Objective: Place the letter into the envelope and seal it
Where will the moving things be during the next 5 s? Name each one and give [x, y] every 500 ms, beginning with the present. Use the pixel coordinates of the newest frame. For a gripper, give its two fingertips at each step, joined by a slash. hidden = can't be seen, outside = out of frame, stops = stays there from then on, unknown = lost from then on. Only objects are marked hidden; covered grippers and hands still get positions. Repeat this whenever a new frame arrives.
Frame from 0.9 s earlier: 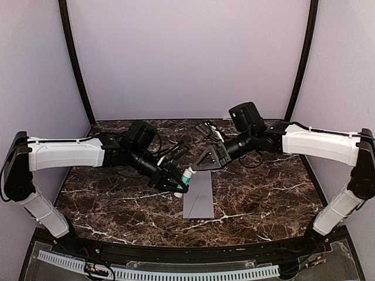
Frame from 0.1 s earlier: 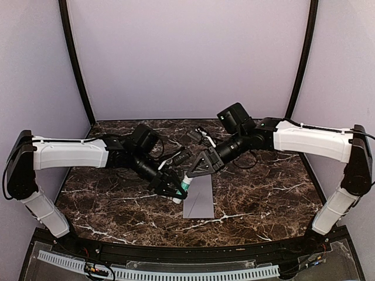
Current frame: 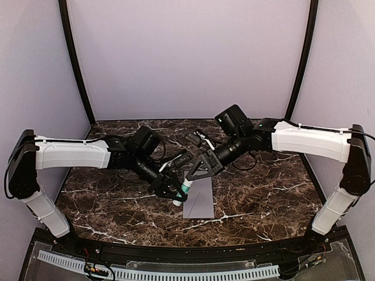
green and white glue stick: [183, 191] [183, 193] [180, 198] [181, 199] [181, 200] [182, 195] [188, 180] [205, 162] [211, 154] [213, 154] [215, 156]
robot's left gripper: [186, 196]/[186, 198] [186, 197]/[186, 199] [183, 202]/[183, 203] [183, 203]/[183, 204] [185, 203]/[185, 204] [185, 199]/[185, 200] [189, 169]/[190, 176] [168, 138]/[172, 145] [105, 119]/[117, 114] [103, 120]/[116, 116] [105, 122]/[117, 118]
robot's right gripper: [187, 179]/[189, 179] [186, 182]/[187, 182] [183, 188]/[184, 188] [182, 190]/[184, 190] [182, 190]/[183, 190] [181, 186]/[182, 186] [195, 175]/[197, 174] [211, 156]/[215, 155] [210, 151]/[214, 149] [212, 150]/[216, 148] [211, 153]/[218, 150]

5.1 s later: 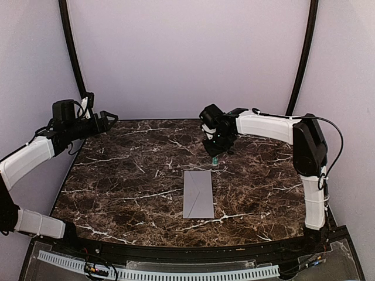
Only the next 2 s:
robot's left gripper: [105, 122]/[117, 118] [104, 122]/[117, 117] [98, 118]/[110, 112] [66, 142]/[80, 135] [72, 151]/[88, 147]
robot's right gripper: [211, 153]/[218, 150] [204, 152]/[223, 144] [237, 113]/[257, 116] [283, 122]/[302, 126] [288, 139]/[308, 142]

